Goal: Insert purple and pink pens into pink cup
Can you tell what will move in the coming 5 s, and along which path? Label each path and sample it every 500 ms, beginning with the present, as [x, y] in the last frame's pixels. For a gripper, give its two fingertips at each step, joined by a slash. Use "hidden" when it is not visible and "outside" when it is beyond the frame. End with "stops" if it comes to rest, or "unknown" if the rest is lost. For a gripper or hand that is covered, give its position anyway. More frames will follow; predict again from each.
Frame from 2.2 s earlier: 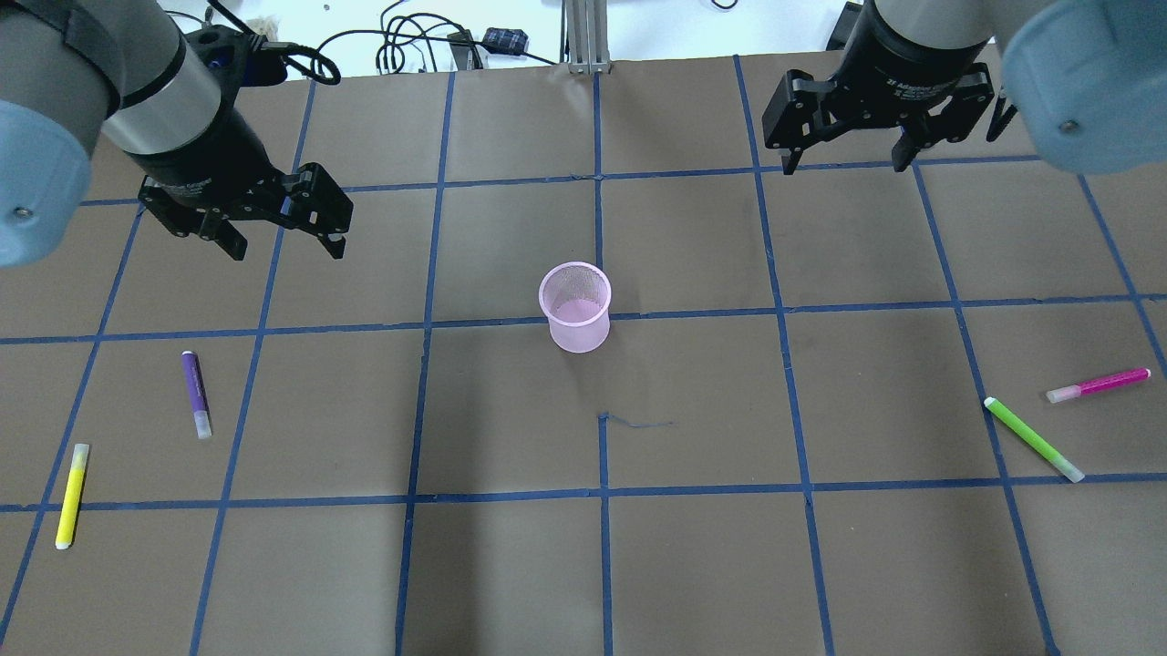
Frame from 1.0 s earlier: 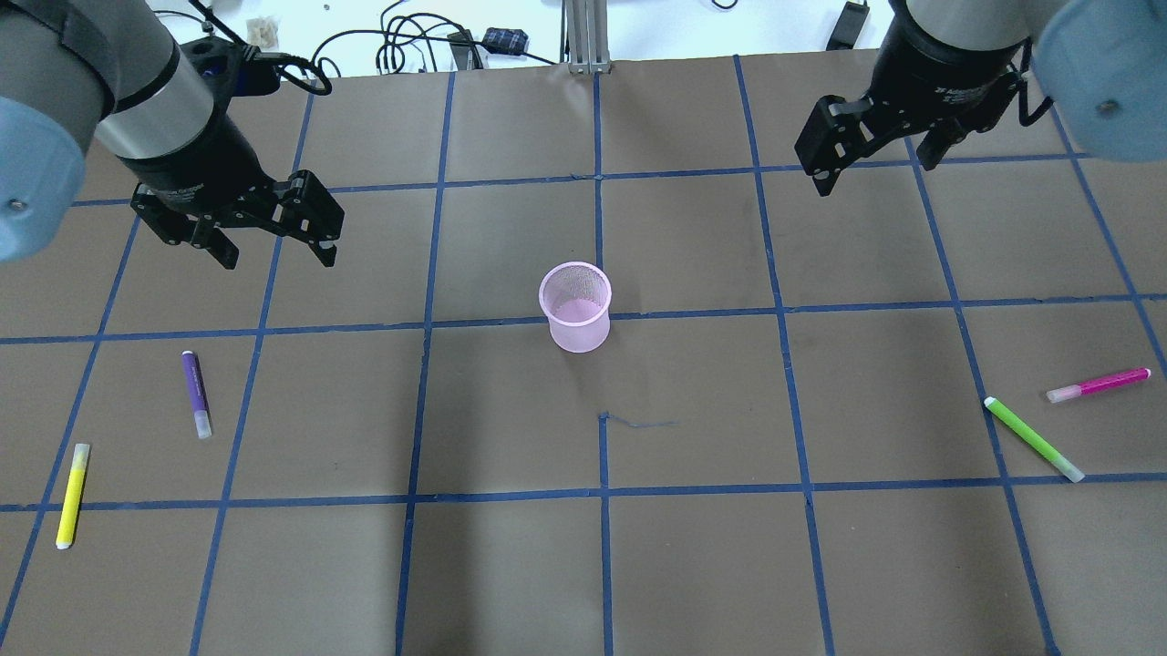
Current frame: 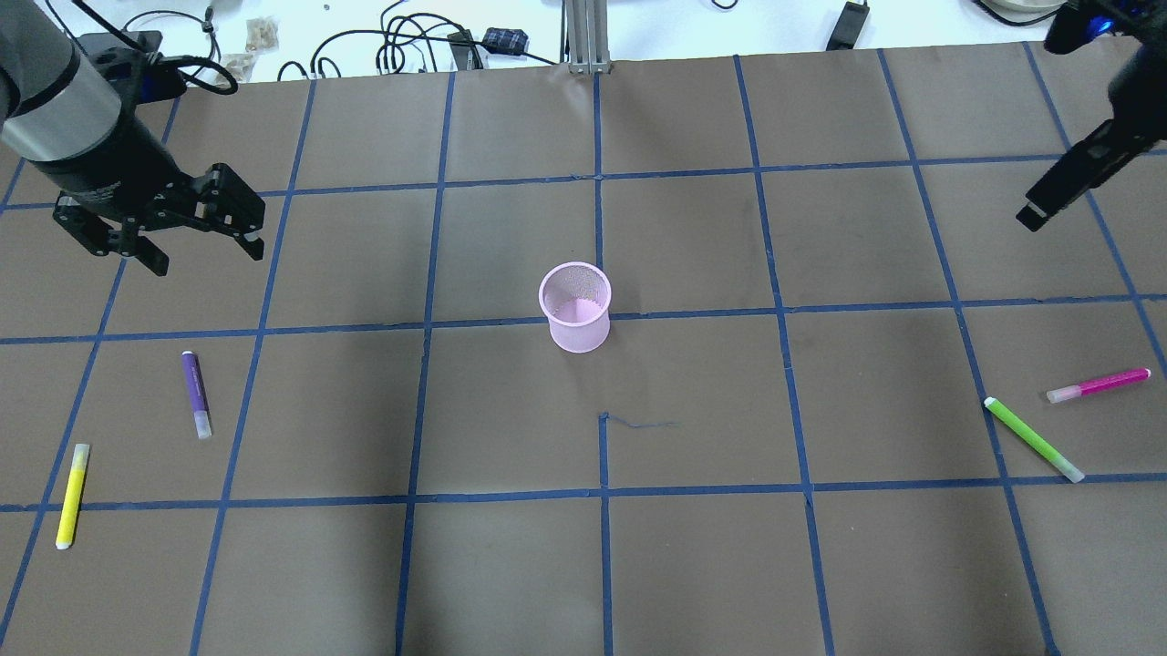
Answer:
purple pen: [195, 395] [195, 395] [195, 395] [195, 395] [195, 395] [195, 395] [195, 395] [195, 395] [188, 386] [169, 354] [159, 320]
pink pen: [1098, 384] [1098, 384] [1098, 384] [1098, 384] [1098, 384] [1098, 384] [1097, 380] [1097, 374] [1093, 344] [1045, 275] [905, 220]
robot's left gripper: [175, 268]/[263, 254] [130, 275]/[211, 252] [115, 313]/[188, 285] [121, 333]/[189, 309] [130, 356]/[194, 334] [146, 364]/[206, 342] [162, 371]/[213, 351] [176, 371]/[210, 358] [184, 361]/[197, 357] [155, 322]/[168, 317] [149, 281]/[163, 277]
robot's right gripper: [1024, 221]/[1088, 180] [1118, 263]/[1141, 206] outside/[1156, 248] outside/[1151, 303] [1163, 400]/[1126, 336] [1141, 409]/[1107, 354] [1124, 398]/[1103, 362] [1116, 376]/[1109, 365] [1123, 349]/[1118, 337] [1085, 276]/[1080, 264] [934, 221]/[930, 209]

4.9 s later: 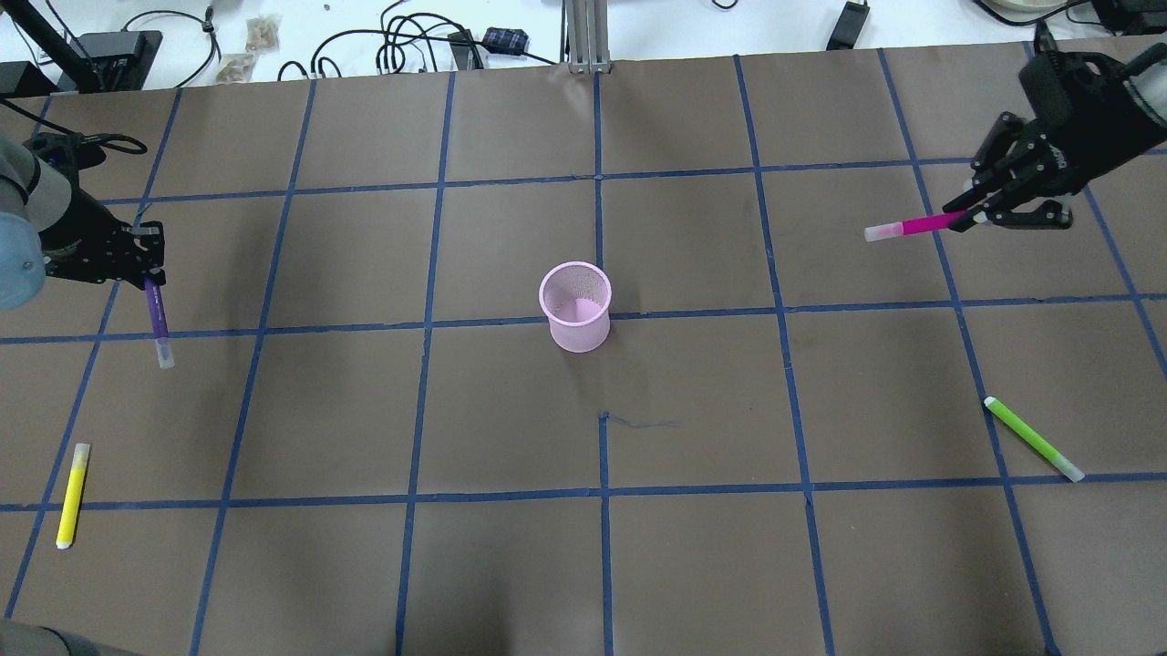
purple pen: [159, 321] [159, 315] [159, 315] [163, 312] [164, 312] [182, 298] [238, 267] [376, 217] [460, 225] [515, 238] [554, 253]
pink pen: [924, 224] [779, 203] [654, 229] hidden hidden hidden [583, 304] stops
robot's left gripper: [149, 284]/[162, 280] [150, 276]/[164, 272] [151, 276]/[164, 272] [154, 274]/[168, 270] [155, 273]/[169, 269] [156, 270]/[170, 267] [222, 223]/[236, 219] [360, 171]/[373, 166] [448, 185]/[462, 179] [502, 199]/[515, 193] [525, 209]/[537, 203]
robot's right gripper: [952, 227]/[948, 214] [803, 204]/[802, 192] [668, 234]/[668, 220] [620, 281]/[618, 268] [611, 288]/[610, 275] [619, 285]/[613, 244] [681, 229]/[684, 151] [785, 197]/[813, 119] [796, 192]/[873, 138] [792, 183]/[893, 170] [792, 198]/[895, 202]

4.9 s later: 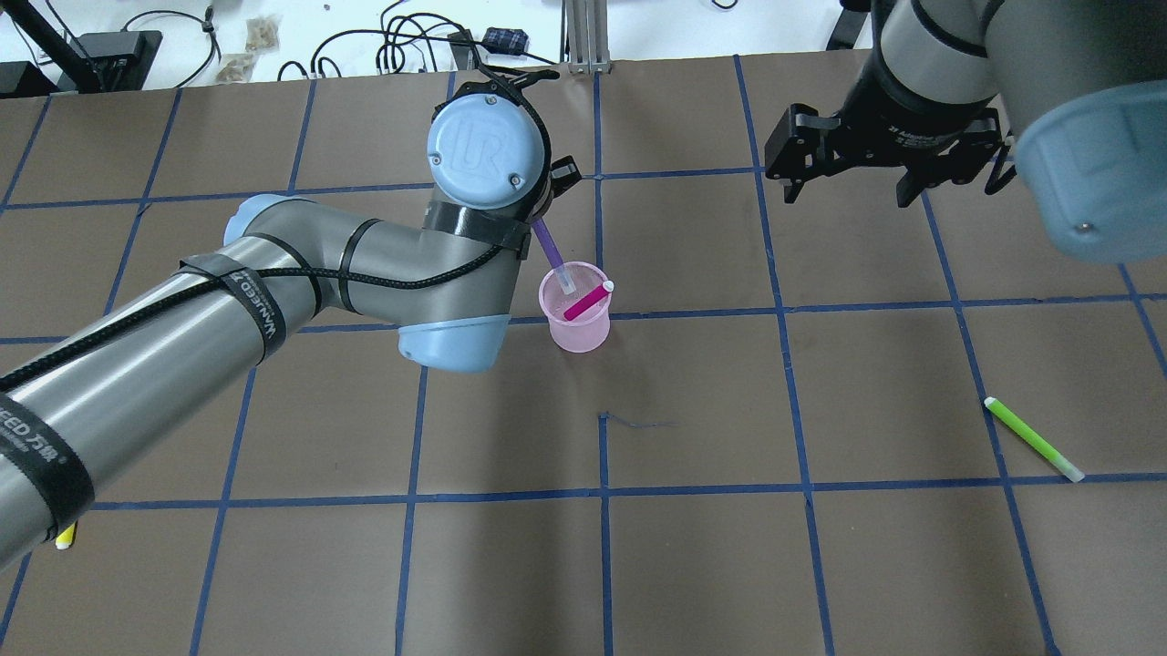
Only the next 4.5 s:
purple pen: [552, 251] [562, 266] [563, 284] [562, 296] stops
robot's left gripper: [522, 207]/[535, 201] [534, 223]/[546, 217] [537, 243]/[550, 238] [535, 253]/[567, 239] [511, 234]/[575, 205] [445, 201]/[515, 178] [318, 187]/[398, 178] [252, 198]/[339, 188] [247, 219]/[336, 214] [260, 242]/[348, 237]
robot's right gripper: [792, 195]/[896, 199] [792, 205]/[895, 210] [790, 206]/[893, 211] [790, 203]/[893, 208] [788, 200]/[891, 205] [788, 200]/[891, 206] [782, 193]/[884, 200] [782, 174]/[884, 181] stops

